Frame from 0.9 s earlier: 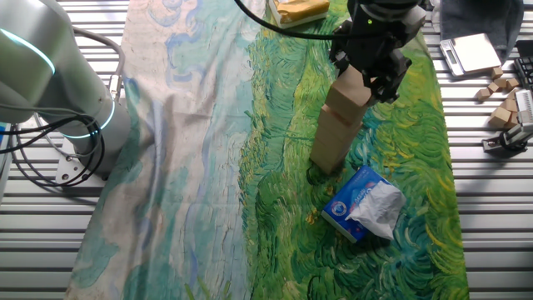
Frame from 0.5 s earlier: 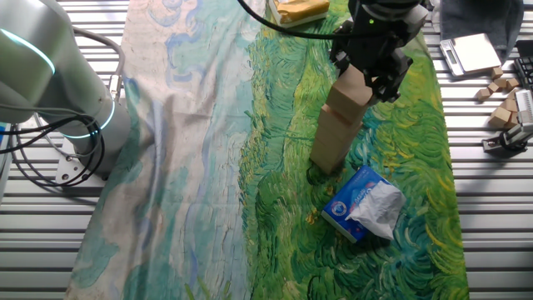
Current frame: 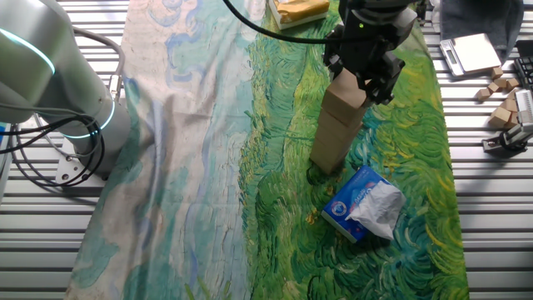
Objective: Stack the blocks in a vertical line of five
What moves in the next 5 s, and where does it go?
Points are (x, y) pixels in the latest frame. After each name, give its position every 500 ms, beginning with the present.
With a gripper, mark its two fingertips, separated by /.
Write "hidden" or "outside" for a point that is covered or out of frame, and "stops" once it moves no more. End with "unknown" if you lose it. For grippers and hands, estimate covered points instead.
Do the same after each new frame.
gripper: (339, 82)/(365, 104) (338, 83)/(365, 104) (339, 83)/(365, 105) (338, 83)/(364, 105) (338, 83)/(364, 105) (338, 84)/(364, 105) (337, 84)/(364, 105) (337, 84)/(364, 105) (336, 84)/(365, 106) (332, 76)/(369, 104) (342, 46)/(380, 76)

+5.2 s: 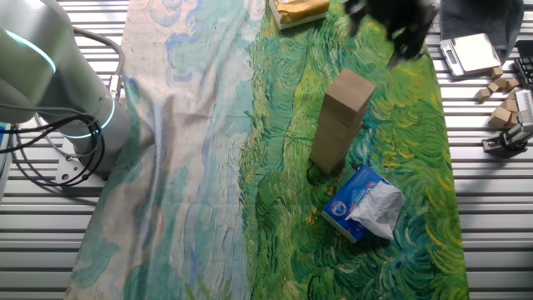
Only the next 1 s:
gripper: (356, 35)/(392, 65) (387, 9)/(404, 23) (397, 11)/(397, 11)

